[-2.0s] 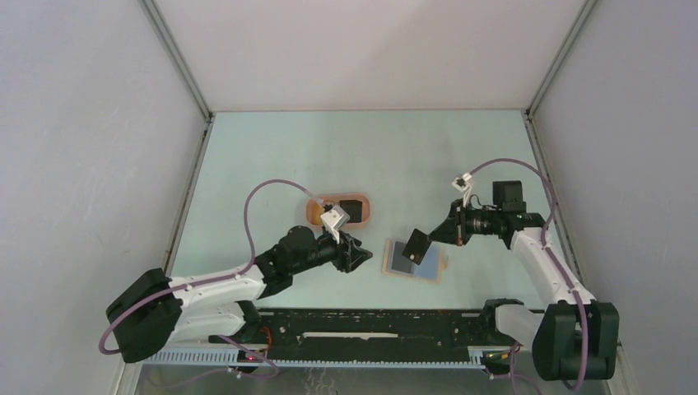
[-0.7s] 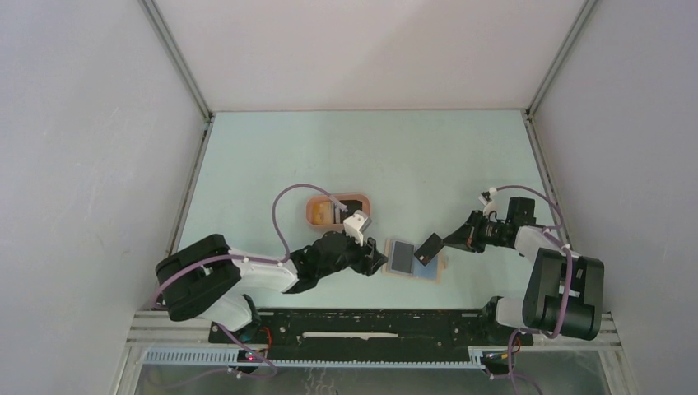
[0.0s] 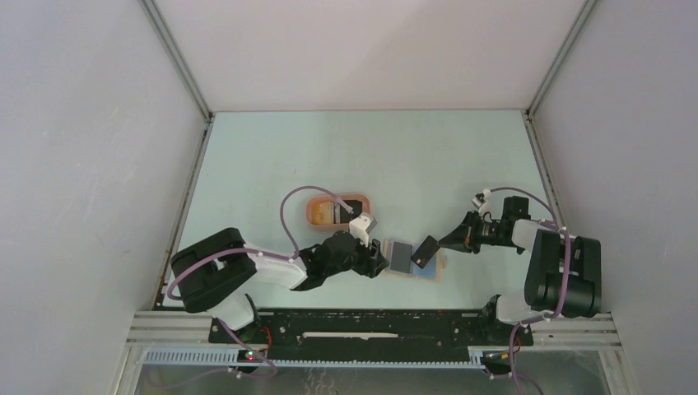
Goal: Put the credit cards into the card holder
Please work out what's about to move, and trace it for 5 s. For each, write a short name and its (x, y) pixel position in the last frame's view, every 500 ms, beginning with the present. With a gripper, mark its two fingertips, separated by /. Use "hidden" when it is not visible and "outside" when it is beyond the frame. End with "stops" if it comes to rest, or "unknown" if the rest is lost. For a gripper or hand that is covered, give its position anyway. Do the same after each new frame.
black credit card: (425, 251) (421, 252) (421, 253) (421, 253) (421, 252) (420, 252) (419, 254) (415, 257) stops
robot's right gripper: (437, 242)/(437, 242) (433, 242)/(433, 242) (433, 244)/(433, 244) (432, 245)/(432, 245) (432, 243)/(432, 243) (433, 243)/(433, 243) (431, 245)/(431, 245) (426, 246)/(426, 246) (422, 250)/(422, 250) (421, 245)/(421, 245) (418, 245)/(418, 245)

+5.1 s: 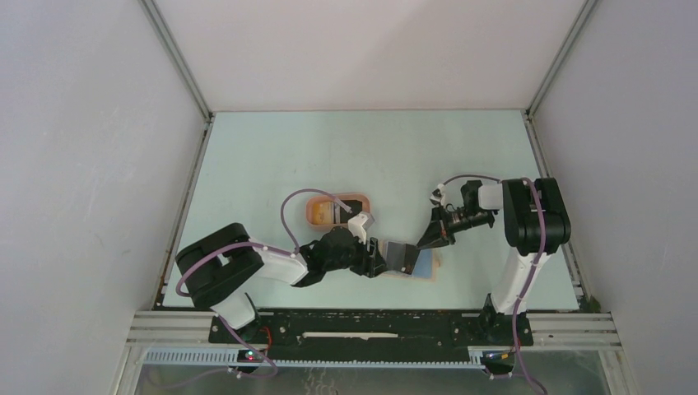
robot's left gripper: (377, 261)/(389, 266) (378, 261)/(389, 266) (378, 261)/(389, 266) (378, 261)/(389, 266) (378, 261)/(389, 266) (378, 262)/(389, 267) (378, 262)/(389, 267) (371, 259)/(385, 264) (408, 255)/(419, 259) (416, 262)/(427, 267) (404, 261)/(416, 266)

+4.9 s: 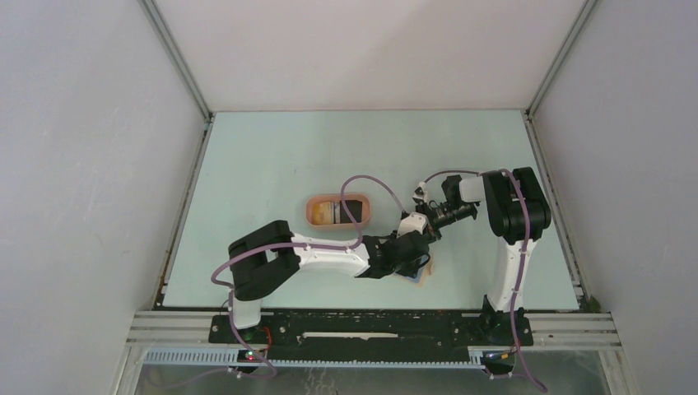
robot's left gripper: (405, 262)/(417, 266) (397, 258)/(410, 262) (396, 246)/(410, 252) (361, 238)/(371, 243) (357, 241)/(358, 241) (363, 246)/(365, 246) (369, 248)/(370, 249) (363, 243)/(365, 244) (323, 212)/(350, 220) (331, 204)/(354, 206) (336, 206)/(358, 206)
robot's right gripper: (404, 245)/(405, 246) (406, 238)/(410, 242) (420, 221)/(423, 222) (412, 243)/(412, 243) (399, 252)/(399, 252) (397, 252)/(397, 252) (396, 246)/(396, 246) (418, 235)/(418, 234) (420, 214)/(427, 192) (425, 211)/(432, 198) (424, 213)/(430, 201)

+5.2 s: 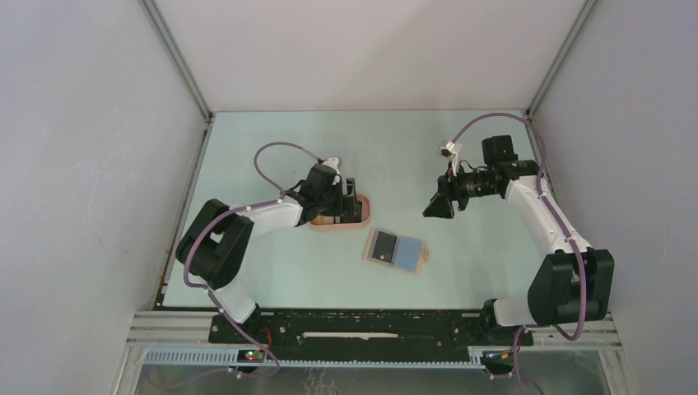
pink oval tray of cards: (338, 211) (339, 212) (342, 212) (345, 213) (347, 213) (348, 213) (350, 213) stops
black credit card: (351, 211) (352, 212) (356, 213) (360, 214) (362, 214) (363, 214) (365, 213) stops
robot's left gripper: (336, 209)/(358, 208) (341, 208)/(362, 206) (349, 211)/(368, 208) (352, 212)/(371, 208) (351, 213)/(369, 210) (354, 214)/(371, 211) (360, 215)/(374, 211) (367, 213)/(378, 209) (351, 205)/(364, 203) (312, 196)/(333, 197) (306, 212)/(320, 210)
robot's right gripper: (424, 213)/(431, 202) (424, 213)/(431, 202) (424, 213)/(431, 202) (424, 213)/(431, 202) (424, 214)/(431, 202) (424, 214)/(431, 202) (424, 213)/(431, 201) (425, 213)/(432, 201) (424, 213)/(430, 201) (379, 218)/(386, 209) (343, 203)/(357, 203)

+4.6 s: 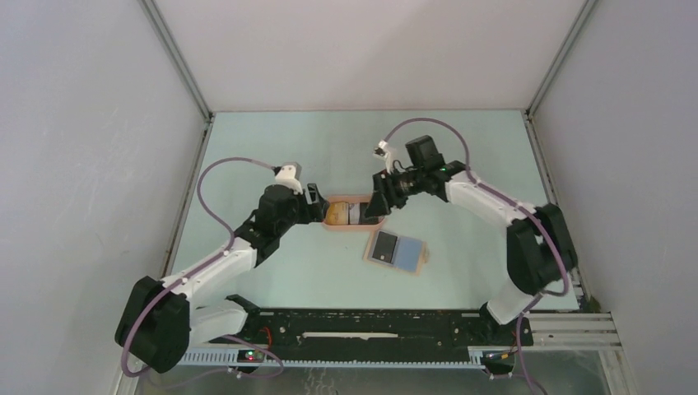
robot's left gripper: (306, 203)/(327, 203) (309, 214)/(322, 212) (318, 220)/(325, 219) (322, 220)/(325, 219) (322, 219)/(325, 219) (322, 219)/(325, 218) (322, 219)/(325, 218) (323, 218)/(325, 218) (324, 217)/(327, 217) (328, 218)/(334, 217) (332, 217)/(339, 215)
robot's right gripper: (366, 214)/(374, 209) (341, 204)/(354, 205) (339, 209)/(352, 213) (333, 207)/(346, 211) (334, 203)/(343, 208) (334, 202)/(341, 206) (331, 200)/(338, 204) (326, 210)/(330, 213) (328, 212)/(338, 216) (329, 207)/(340, 213) (337, 204)/(345, 209)

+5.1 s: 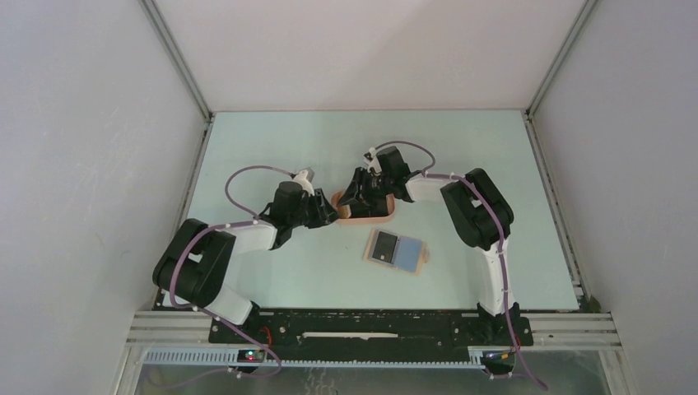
black credit card: (376, 206) (376, 205) (376, 205) (376, 205) (376, 205) (375, 202) (376, 197) (389, 194) (404, 196) (415, 197) (417, 197)
robot's left gripper: (332, 216)/(340, 215) (333, 216)/(341, 214) (333, 216)/(341, 215) (333, 217)/(340, 215) (332, 217)/(339, 216) (331, 217)/(339, 216) (318, 206)/(337, 205) (318, 181)/(339, 181) (349, 185)/(368, 187) (371, 156)/(390, 155) (354, 157)/(373, 154)
robot's right gripper: (339, 204)/(346, 209) (343, 204)/(349, 208) (348, 203)/(353, 207) (353, 202)/(359, 206) (359, 202)/(364, 206) (368, 206)/(368, 206) (377, 199)/(377, 199) (396, 198)/(396, 198) (415, 201)/(415, 201) (421, 199)/(421, 199) (422, 199)/(422, 199)

